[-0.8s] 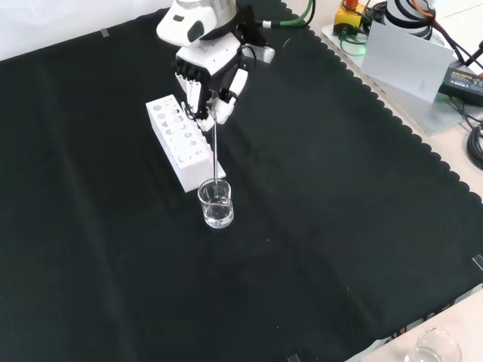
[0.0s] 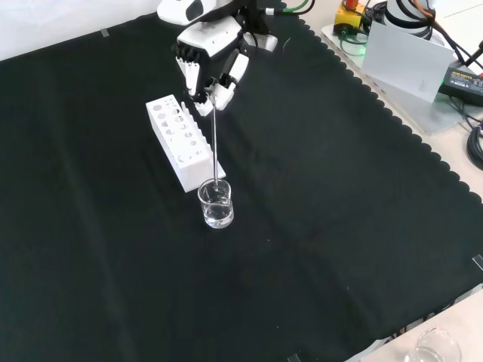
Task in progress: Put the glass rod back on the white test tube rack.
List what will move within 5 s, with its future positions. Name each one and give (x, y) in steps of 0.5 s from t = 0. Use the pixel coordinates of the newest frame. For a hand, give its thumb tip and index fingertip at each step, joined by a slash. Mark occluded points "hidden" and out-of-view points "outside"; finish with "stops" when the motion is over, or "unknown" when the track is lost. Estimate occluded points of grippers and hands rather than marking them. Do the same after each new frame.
glass rod: (215, 143) (209, 126) (199, 106) (188, 85) (189, 73) (191, 72) (192, 75) (194, 83) (194, 92) stops
white and black robot hand: (218, 105)/(206, 111) (212, 87)/(200, 93) (203, 66)/(190, 70) (192, 44)/(180, 47) (193, 35)/(180, 37) (195, 35)/(182, 36) (196, 37)/(184, 39) (198, 46)/(186, 48) (198, 56)/(185, 59) (195, 57)/(183, 59) (193, 56)/(182, 58)

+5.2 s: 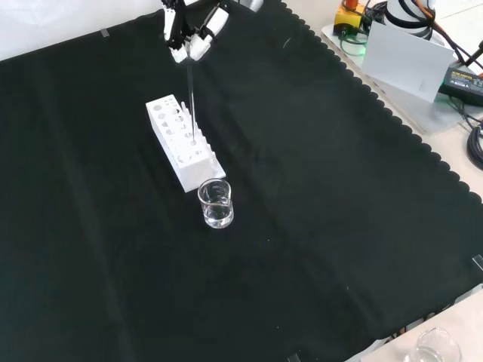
glass rod: (191, 92) (189, 92) (191, 95) (191, 100) (190, 108) (189, 116) (189, 124) (189, 128) (188, 129) (191, 132) (192, 134)
white and black robot hand: (193, 56)/(182, 58) (192, 57)/(180, 59) (193, 59)/(182, 62) (194, 63)/(182, 66) (191, 72)/(180, 75) (190, 81)/(179, 84) (191, 90)/(179, 93) (191, 92)/(178, 94) (195, 89)/(176, 91) (196, 88)/(175, 89) (196, 87)/(174, 88)

